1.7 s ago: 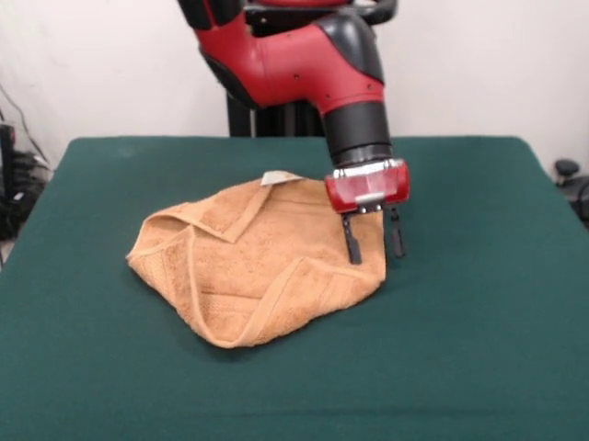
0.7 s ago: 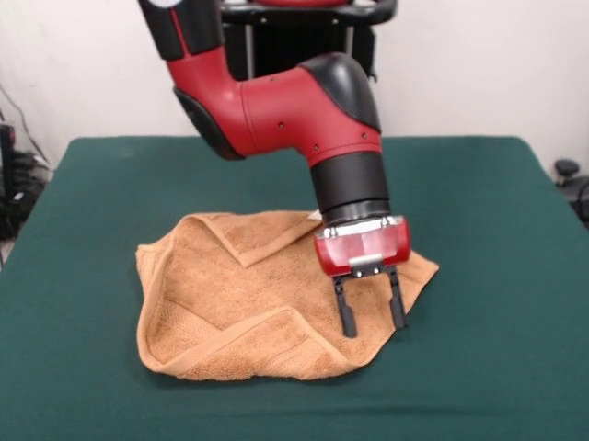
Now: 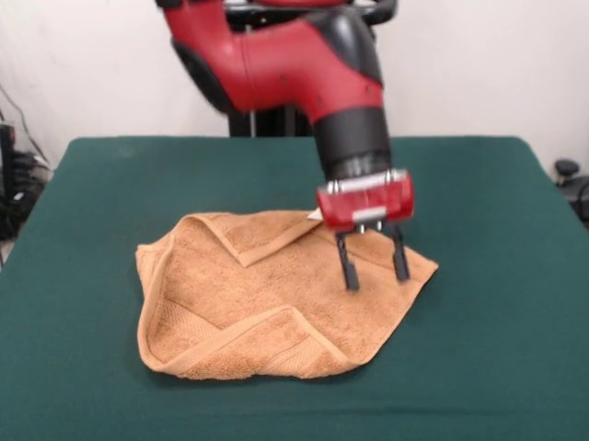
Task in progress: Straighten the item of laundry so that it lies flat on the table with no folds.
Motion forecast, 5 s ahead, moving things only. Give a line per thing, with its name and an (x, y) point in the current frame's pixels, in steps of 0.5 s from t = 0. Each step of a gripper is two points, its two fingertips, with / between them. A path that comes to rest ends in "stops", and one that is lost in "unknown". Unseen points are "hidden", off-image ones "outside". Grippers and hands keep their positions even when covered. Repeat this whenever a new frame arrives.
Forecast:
gripper: (402, 277)/(364, 284) (401, 183)/(364, 189) (383, 176)/(347, 181) (342, 184)/(307, 187) (332, 195)/(301, 197) (360, 200)/(331, 204) (361, 200)/(332, 204) (352, 197)/(321, 200) (325, 198)/(294, 200) (302, 223)/(271, 224) (302, 236)/(271, 238)

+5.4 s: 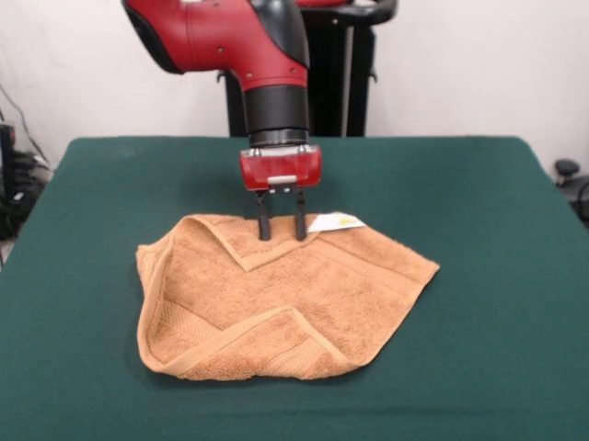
gripper: (300, 238)/(271, 240) (281, 242)/(281, 242) (281, 241)/(281, 241) (303, 224)/(303, 224) (326, 187)/(326, 187) (329, 187)/(329, 187) (331, 187)/(331, 187) (341, 155)/(341, 155) (332, 127)/(332, 127) (317, 117)/(317, 117) (327, 124)/(327, 124)

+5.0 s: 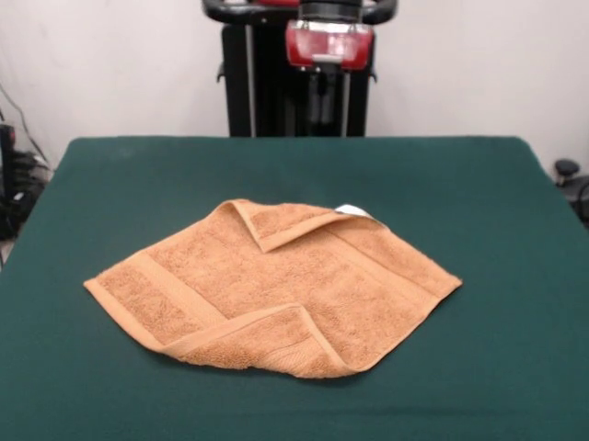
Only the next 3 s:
orange towel: (275, 288) (275, 288) (275, 288) (275, 288) (275, 289) (277, 283) (285, 260)
gripper: (324, 122)/(324, 122) (326, 145)/(326, 145) (299, 196)/(299, 196) (307, 233)/(307, 233) (309, 238)/(309, 238) (316, 228)/(316, 228) (351, 171)/(351, 171)

